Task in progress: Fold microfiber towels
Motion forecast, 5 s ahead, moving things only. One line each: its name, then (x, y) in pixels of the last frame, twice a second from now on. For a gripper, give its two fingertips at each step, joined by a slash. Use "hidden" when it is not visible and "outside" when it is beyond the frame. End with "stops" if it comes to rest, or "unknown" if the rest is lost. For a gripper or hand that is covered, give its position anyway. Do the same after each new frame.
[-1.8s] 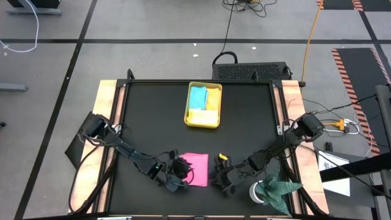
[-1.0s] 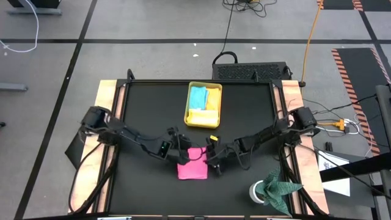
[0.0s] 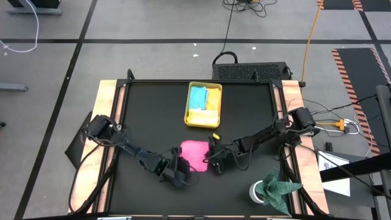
pink microfiber towel: (195, 156) (196, 156) (198, 156) (199, 156) (199, 157) (200, 151) stops
left gripper: (185, 163)/(183, 159) (186, 159)/(184, 156) (186, 156)/(185, 153) (186, 156)/(185, 154) (186, 157)/(185, 155) (186, 155)/(185, 153) (186, 154)/(185, 152) (188, 157)/(185, 154) (191, 161)/(187, 156) (192, 165)/(191, 160) (192, 167)/(190, 163)
right gripper: (205, 155)/(203, 161) (206, 156)/(206, 164) (206, 157)/(210, 167) (213, 155)/(214, 160) (211, 158)/(214, 161) (206, 142)/(210, 154) (206, 137)/(213, 154) (206, 140)/(213, 152) (206, 142)/(213, 150) stops

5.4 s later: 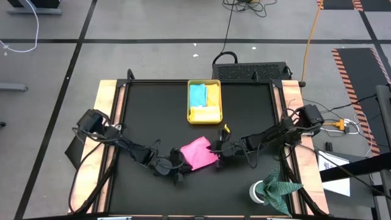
pink microfiber towel: (199, 153) (199, 156) (199, 159) (200, 160) (200, 161) (200, 163) (200, 164) (200, 165) (200, 160) (199, 160) (202, 160)
left gripper: (192, 167)/(188, 164) (194, 168)/(191, 162) (195, 168)/(193, 159) (194, 161)/(193, 154) (194, 157)/(193, 152) (194, 157)/(193, 153) (193, 158)/(193, 154) (195, 160)/(193, 156) (193, 159)/(192, 153) (188, 161)/(187, 154) (192, 161)/(191, 156)
right gripper: (206, 147)/(211, 152) (207, 155)/(210, 158) (208, 161)/(209, 164) (210, 157)/(210, 170) (211, 155)/(210, 174) (210, 156)/(208, 174) (209, 157)/(207, 173) (210, 160)/(205, 169) (205, 155)/(204, 163) (204, 154)/(205, 164) (203, 149)/(204, 161)

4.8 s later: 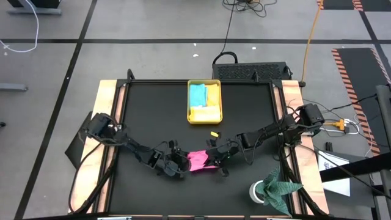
pink microfiber towel: (202, 160) (203, 159) (205, 157) (208, 156) stops
left gripper: (191, 163)/(190, 158) (193, 159)/(192, 153) (188, 165)/(191, 153) (194, 161)/(195, 153) (197, 158)/(198, 154) (198, 158)/(198, 153) (200, 156)/(199, 150) (200, 153)/(199, 148) (198, 153)/(197, 149) stops
right gripper: (205, 153)/(203, 164) (199, 141)/(205, 156) (200, 140)/(205, 155) (204, 146)/(205, 154) (208, 149)/(208, 152) (211, 148)/(211, 150) (210, 148)/(209, 150) (209, 146)/(209, 149) (211, 146)/(211, 149) (213, 147)/(213, 150) (215, 149)/(215, 151)

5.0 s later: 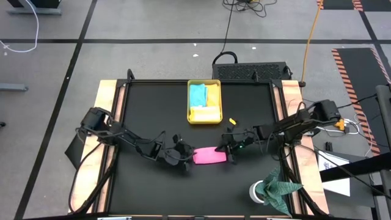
pink microfiber towel: (210, 155) (209, 154) (208, 154) (207, 154) (205, 156) (203, 137) (208, 92) (206, 103) (205, 111) stops
left gripper: (197, 153)/(195, 149) (200, 151)/(199, 148) (200, 152)/(199, 149) (200, 153)/(199, 149) (196, 153)/(195, 149) (181, 158)/(182, 146) (180, 147)/(178, 141) stops
right gripper: (215, 149)/(215, 151) (218, 149)/(211, 157) (211, 151)/(210, 160) (207, 154)/(210, 162) (208, 157)/(210, 159) (211, 136)/(213, 139) (210, 97)/(211, 99) (208, 105)/(208, 107) (206, 110)/(207, 112) (203, 109)/(204, 113) (198, 109)/(199, 113)

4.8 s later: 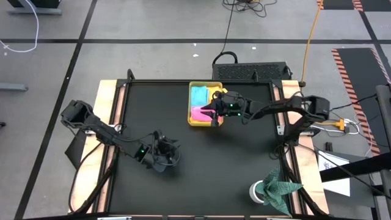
left gripper: (181, 145)/(179, 140) (181, 144)/(180, 139) (181, 144)/(180, 139) (182, 145)/(180, 139) (182, 147)/(180, 141) (183, 145)/(181, 140) (177, 138)/(175, 134) (165, 129)/(164, 126) (154, 120)/(154, 119) stops
right gripper: (200, 108)/(200, 112) (197, 110)/(197, 112) (201, 109)/(201, 110) (212, 112)/(213, 114) (223, 120)/(224, 122) (234, 130)/(234, 132) (239, 134)/(239, 136) (242, 133)/(241, 136) (245, 132)/(243, 136) (246, 128)/(245, 131) (245, 126)/(245, 127)

